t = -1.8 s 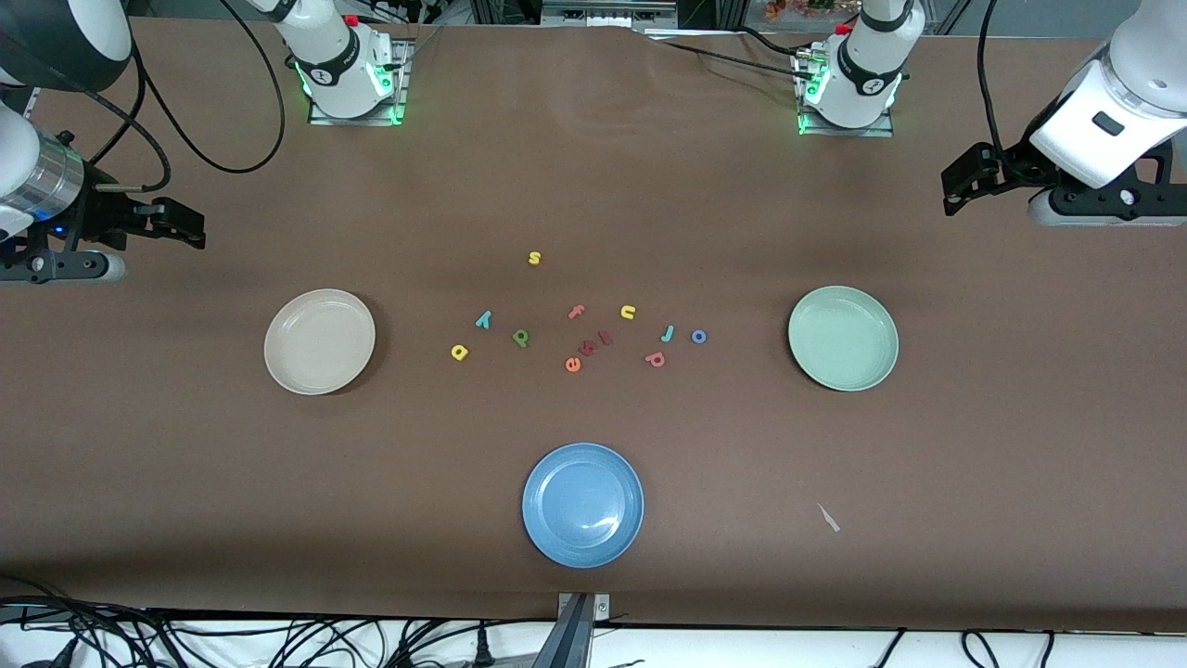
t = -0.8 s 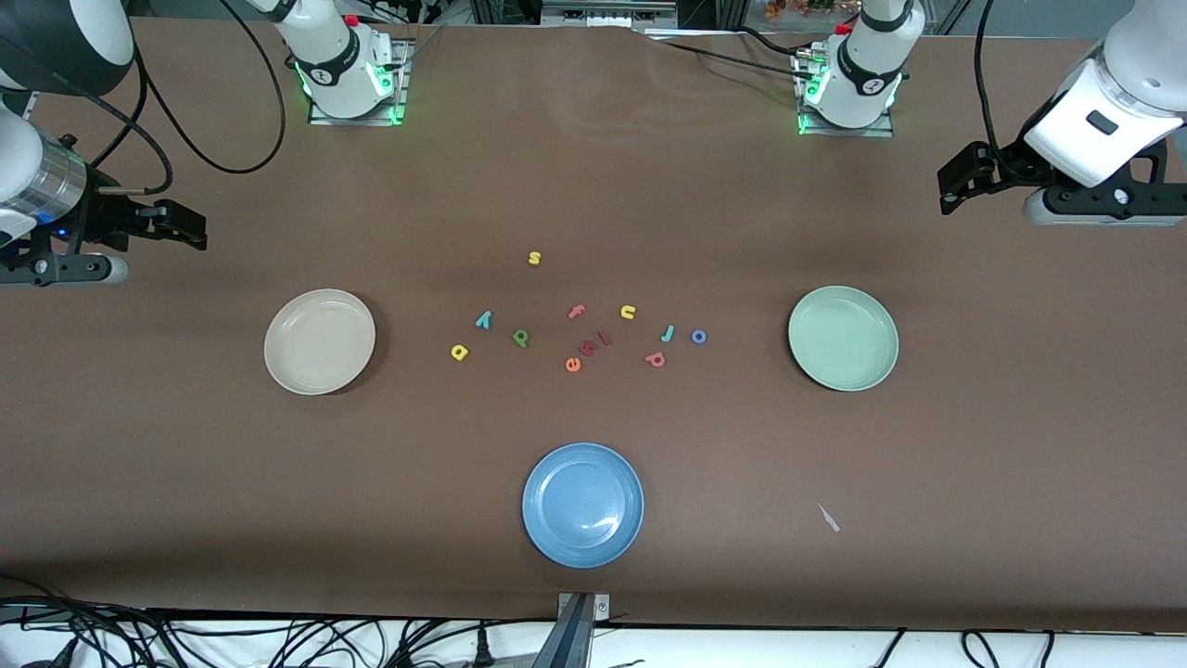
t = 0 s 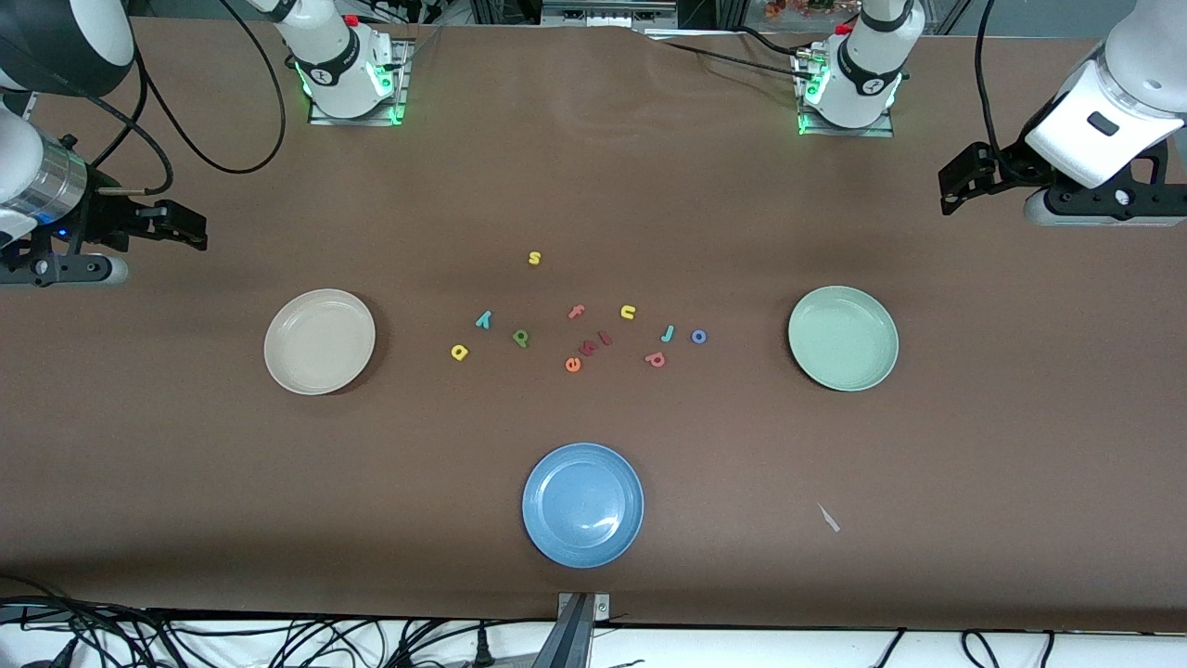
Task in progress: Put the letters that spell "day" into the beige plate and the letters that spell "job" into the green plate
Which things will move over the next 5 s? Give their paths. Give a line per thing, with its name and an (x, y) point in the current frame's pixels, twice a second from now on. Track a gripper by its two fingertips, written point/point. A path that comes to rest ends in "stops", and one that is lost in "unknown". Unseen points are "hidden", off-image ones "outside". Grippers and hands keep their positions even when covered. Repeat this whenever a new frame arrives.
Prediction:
robot's left gripper: (945, 208)/(1023, 208) (945, 208)/(1024, 208) (946, 209)/(1024, 209) (948, 217)/(1026, 216) (955, 220)/(1033, 218) (962, 224)/(1039, 221) (987, 230)/(1064, 224) (991, 242)/(1068, 236) (1004, 237)/(1080, 230) (993, 236)/(1068, 231) (1001, 246)/(1075, 239)

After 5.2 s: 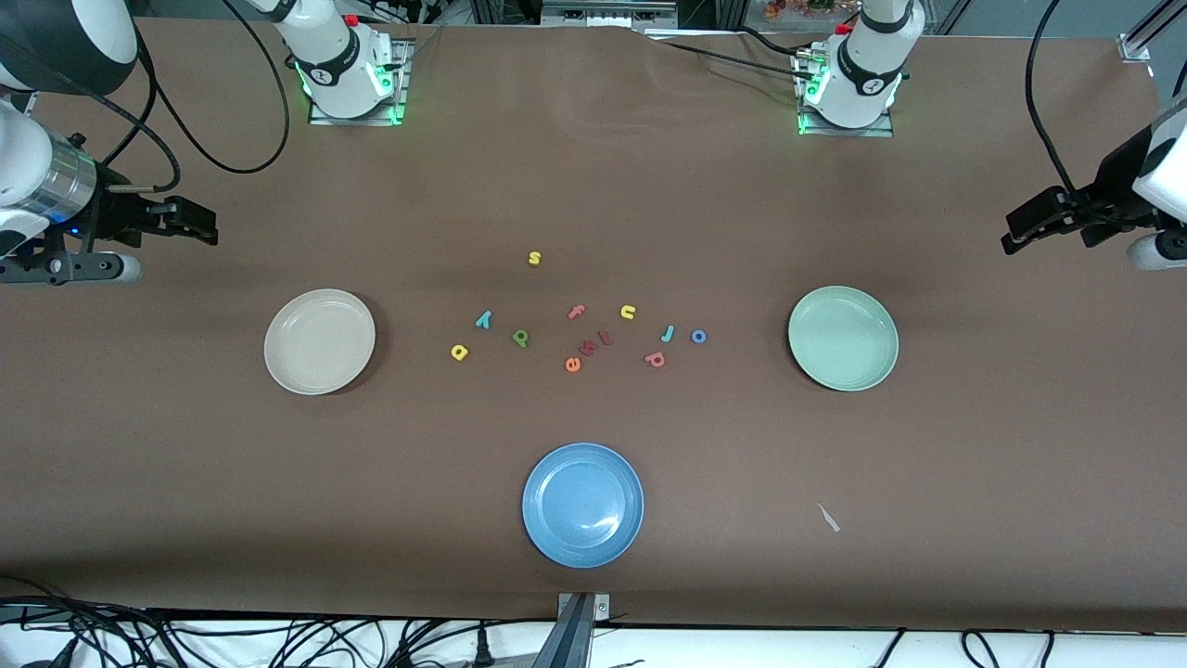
robot's left gripper: (1006, 247)/(1079, 240) (1010, 252)/(1083, 244) (1009, 252)/(1082, 244) (1002, 251)/(1074, 244) (940, 267)/(1006, 266) (859, 306)/(919, 308) (785, 325)/(842, 332) (722, 362)/(774, 364) (682, 366)/(731, 361) (678, 355)/(724, 343) (675, 342)/(708, 330)
robot's right gripper: (144, 241)/(213, 239) (159, 239)/(229, 235) (193, 253)/(260, 246) (239, 278)/(301, 267) (307, 290)/(367, 289) (386, 314)/(439, 328) (408, 334)/(456, 351) (426, 342)/(469, 362) (439, 342)/(479, 365) (436, 350)/(474, 373) (443, 351)/(476, 370)

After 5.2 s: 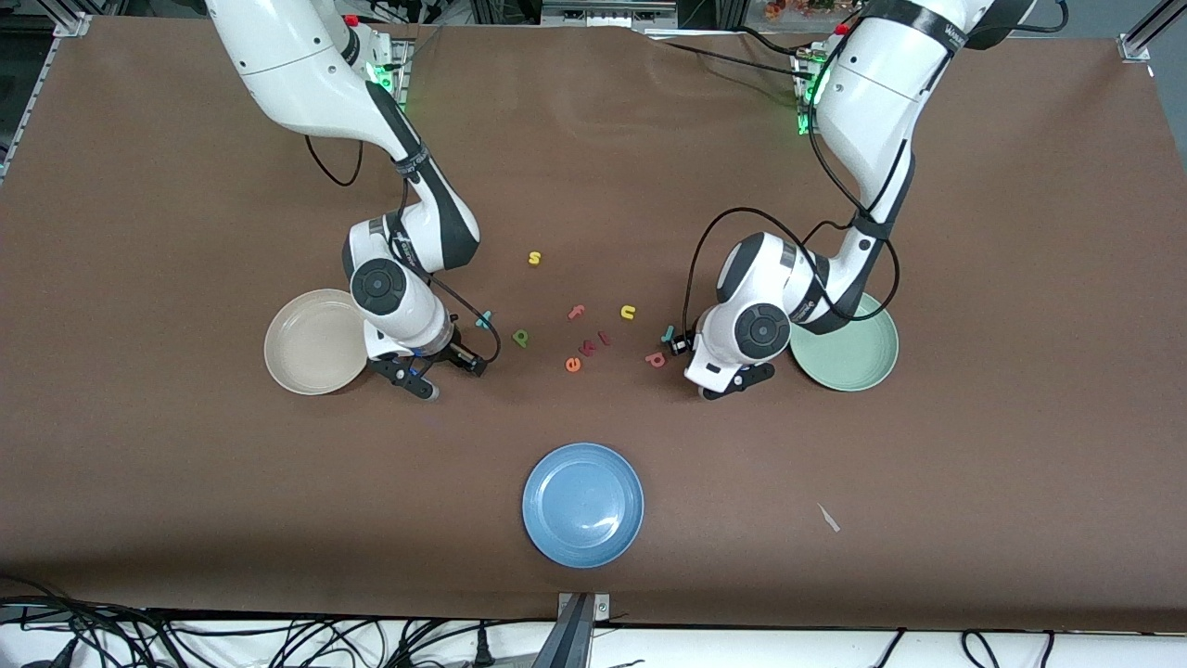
robot's left gripper: (678, 340)/(711, 328) (688, 340)/(709, 332) (691, 336)/(703, 331) (693, 333)/(704, 328) (734, 336)/(746, 333) (782, 348)/(795, 347) (817, 349)/(829, 350) (827, 344)/(839, 349) (818, 339)/(850, 353) (807, 343)/(852, 365) (766, 331)/(813, 353)
robot's right gripper: (445, 352)/(475, 369) (447, 354)/(471, 368) (448, 354)/(469, 366) (448, 354)/(469, 366) (450, 353)/(470, 364) (452, 353)/(466, 361) (453, 354)/(465, 360) (453, 350)/(465, 357) (399, 358)/(415, 361) (353, 356)/(368, 355) (330, 352)/(348, 349)

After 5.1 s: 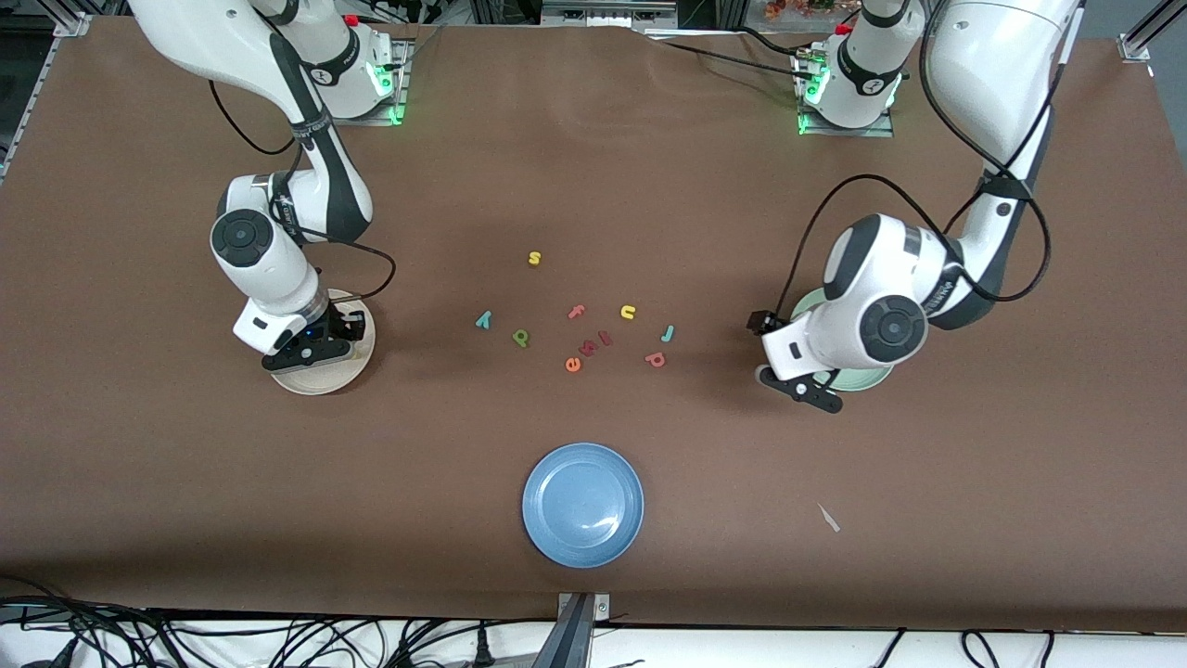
robot's left gripper: (758, 329)/(806, 349) (690, 317)/(741, 327) (673, 320)/(713, 326) (667, 326)/(695, 331) (660, 326)/(687, 331) (663, 327)/(675, 329) (667, 328)/(671, 329) (678, 328)/(682, 329) (726, 336)/(730, 337) (814, 357)/(818, 358) (835, 339)/(839, 341)
robot's right gripper: (327, 352)/(350, 348) (340, 337)/(389, 332) (393, 323)/(441, 327) (423, 319)/(469, 329) (449, 317)/(495, 326) (455, 318)/(495, 325) (461, 319)/(496, 326) (470, 322)/(490, 325) (475, 322)/(487, 324) (475, 322)/(487, 324) (405, 341)/(418, 341)

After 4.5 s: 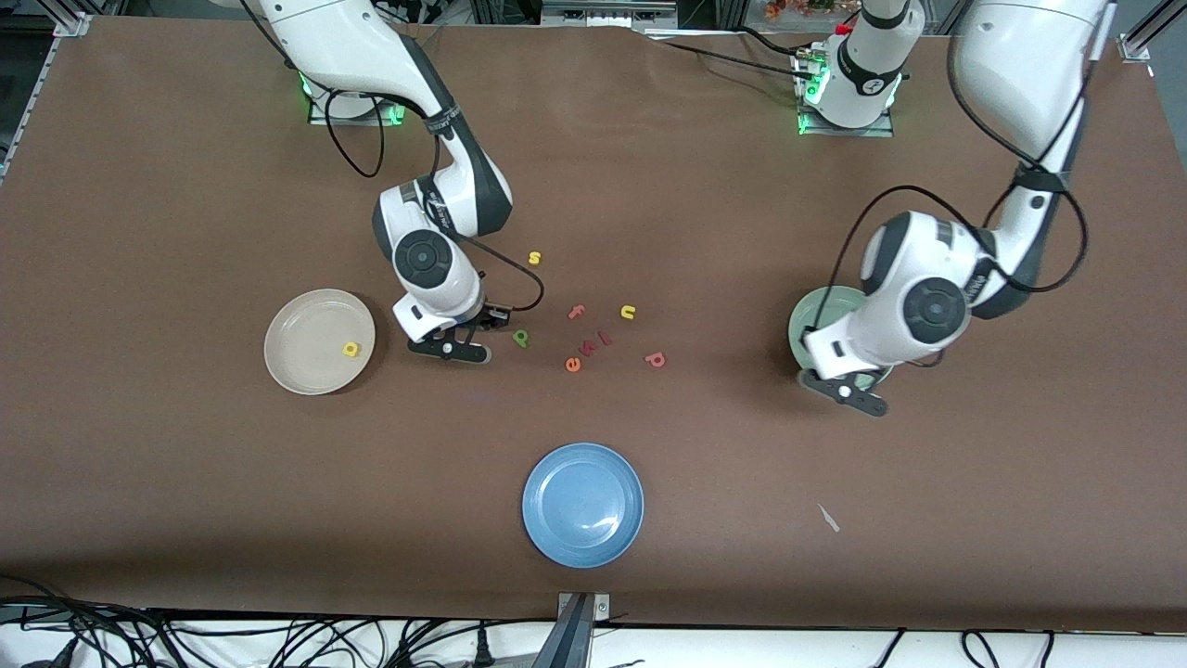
robot's left gripper: (822, 357)/(826, 359) (834, 337)/(838, 339) (845, 326)/(848, 327) (843, 313)/(860, 321) (840, 312)/(885, 333) (846, 309)/(897, 335) (763, 308)/(817, 323) (682, 339)/(732, 346) (653, 346)/(699, 354) (645, 353)/(692, 368) (648, 352)/(684, 364)
robot's right gripper: (472, 323)/(485, 325) (400, 342)/(413, 342) (349, 344)/(363, 341) (321, 349)/(348, 341) (383, 349)/(431, 330) (448, 360)/(492, 335) (490, 361)/(532, 336) (498, 357)/(537, 333) (500, 353)/(532, 333) (501, 349)/(528, 333) (507, 345)/(528, 334)

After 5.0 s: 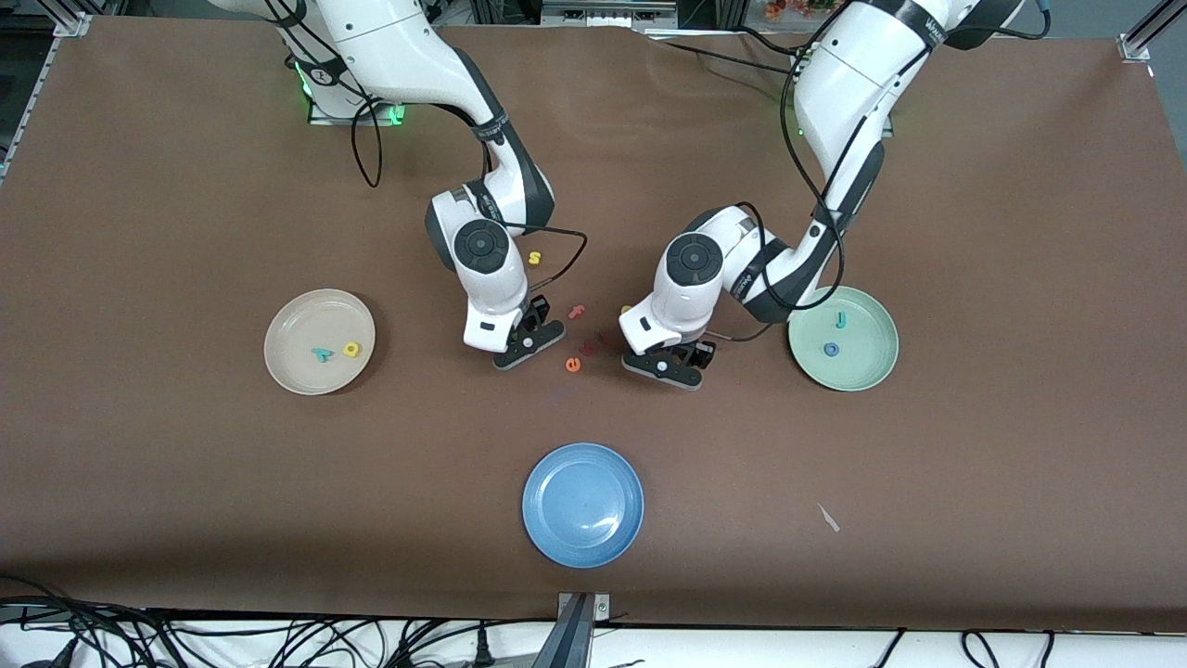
robot's left gripper: (648, 352)/(684, 364) (640, 346)/(674, 358) (643, 348)/(670, 357) (644, 350)/(667, 358) (648, 355)/(663, 360) (655, 360)/(655, 360) (645, 366)/(657, 371) (644, 369)/(680, 391) (643, 367)/(674, 389) (642, 377)/(667, 393) (644, 379)/(664, 392)
robot's right gripper: (507, 345)/(528, 334) (513, 342)/(528, 334) (514, 341)/(527, 334) (474, 345)/(488, 339) (373, 345)/(388, 339) (290, 339)/(305, 333) (289, 336)/(324, 324) (304, 333)/(356, 321) (321, 321)/(375, 316) (329, 312)/(385, 311) (329, 303)/(385, 302)

